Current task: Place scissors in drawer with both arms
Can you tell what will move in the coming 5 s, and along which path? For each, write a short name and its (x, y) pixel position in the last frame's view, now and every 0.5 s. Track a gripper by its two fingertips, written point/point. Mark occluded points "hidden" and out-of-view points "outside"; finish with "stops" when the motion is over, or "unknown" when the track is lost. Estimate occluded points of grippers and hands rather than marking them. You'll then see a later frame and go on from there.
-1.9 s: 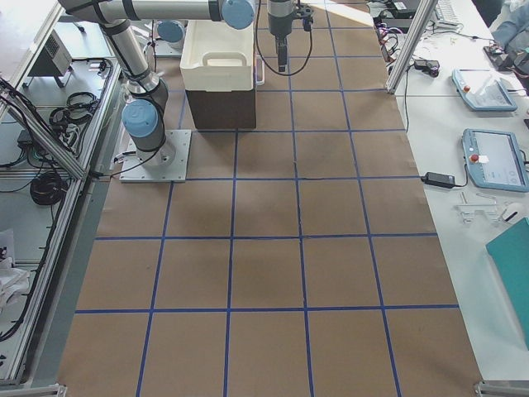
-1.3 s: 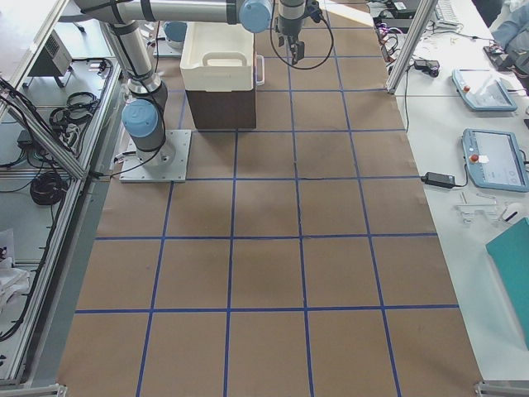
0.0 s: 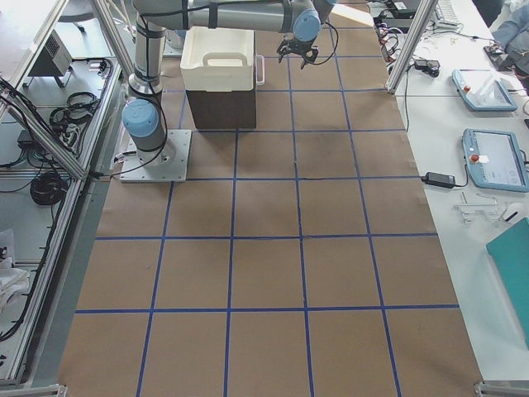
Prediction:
robot's left gripper: outside outside (314, 6)/(299, 8) (314, 11)/(298, 12) (312, 15)/(298, 15) (311, 16)/(300, 16) (308, 15)/(302, 15) (309, 12)/(303, 12) (310, 6)/(304, 6) outside outside
robot's right gripper: (280, 63)/(300, 69) (275, 63)/(294, 69) (269, 63)/(285, 69) (264, 69)/(280, 75) (264, 71)/(279, 77) (265, 65)/(281, 72) (263, 67)/(278, 74) (261, 68)/(276, 76) (260, 71)/(274, 79) (260, 73)/(272, 79) (265, 75)/(272, 78)

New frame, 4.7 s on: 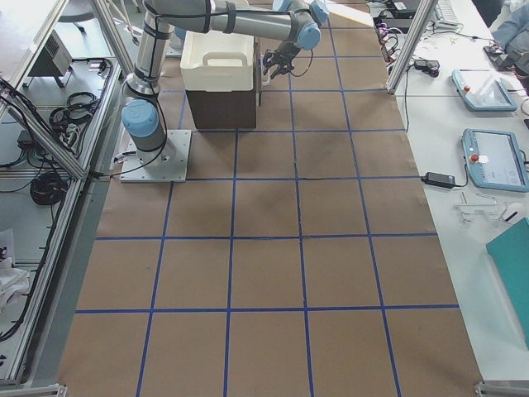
wooden drawer with white handle: (241, 75) (248, 75) (255, 74) (266, 75) (276, 76) stops
robot's left gripper: outside outside outside outside outside outside (299, 3)/(293, 2) (295, 16)/(288, 15) (287, 31)/(280, 30) (283, 42)/(276, 40) (281, 51)/(273, 50)
robot's right gripper: (263, 75)/(271, 79) (268, 74)/(275, 78) (282, 76)/(288, 79) (294, 79)/(301, 81) (302, 81)/(309, 82) (302, 76)/(314, 78) (303, 61)/(325, 63) (295, 54)/(318, 61) (290, 51)/(305, 65) (289, 48)/(291, 65) (289, 44)/(287, 61)

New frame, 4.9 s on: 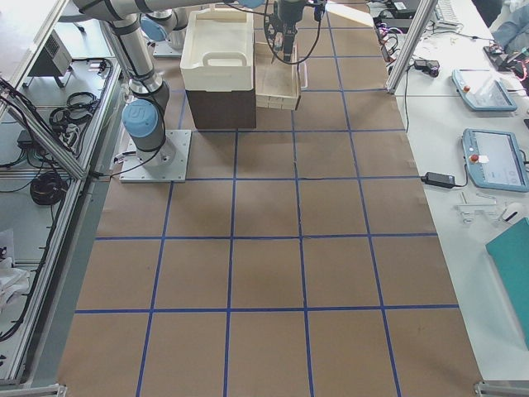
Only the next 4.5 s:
scissors with orange-grey handles: (276, 48) (274, 54) (273, 60) (273, 63) (273, 67) stops
robot's left gripper: (281, 49)/(274, 48) (279, 56)/(271, 55) (277, 62)/(270, 60) (281, 62)/(267, 60) (289, 44)/(270, 45) (293, 16)/(278, 24) outside/(282, 6) outside stops

